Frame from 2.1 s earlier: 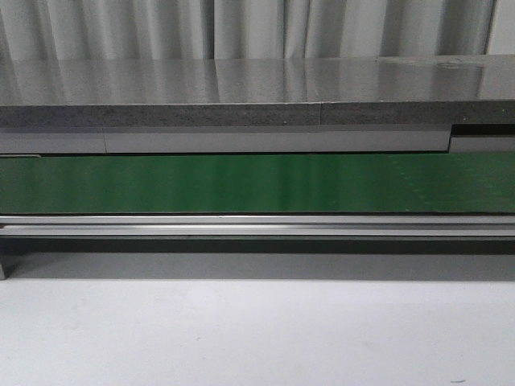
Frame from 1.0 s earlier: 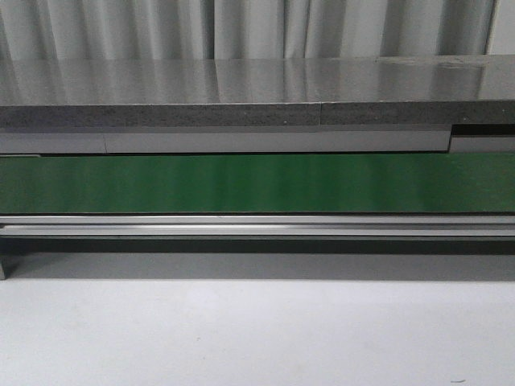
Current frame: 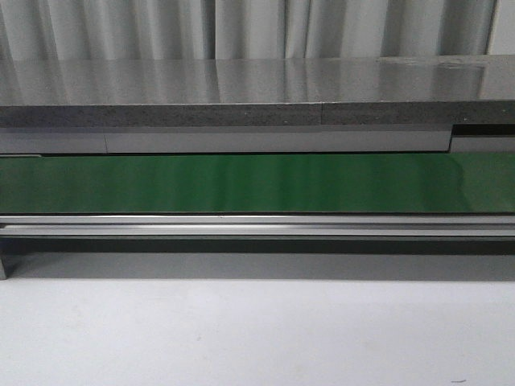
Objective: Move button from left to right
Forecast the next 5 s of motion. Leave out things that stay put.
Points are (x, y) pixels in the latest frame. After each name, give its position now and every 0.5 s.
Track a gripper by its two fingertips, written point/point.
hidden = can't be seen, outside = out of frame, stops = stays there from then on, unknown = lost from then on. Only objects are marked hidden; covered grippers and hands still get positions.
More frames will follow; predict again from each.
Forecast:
black push button with yellow cap: hidden (5, 145) (13, 161) (28, 170) (54, 170) (88, 170) (123, 170) (156, 170) (187, 170) (222, 170) (254, 170)

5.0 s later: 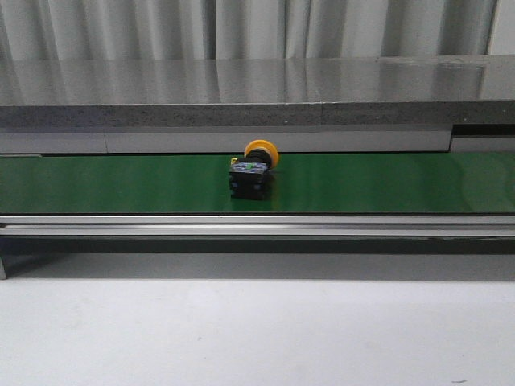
black push button with yellow cap: (253, 170) (287, 170) (320, 170) (354, 169) (391, 169) (414, 147) (425, 118) hidden hidden hidden hidden
robot's right gripper: outside outside outside (402, 120)/(465, 123) (357, 161)/(412, 161) (375, 182)/(409, 179) (426, 98)/(460, 90) outside outside outside outside

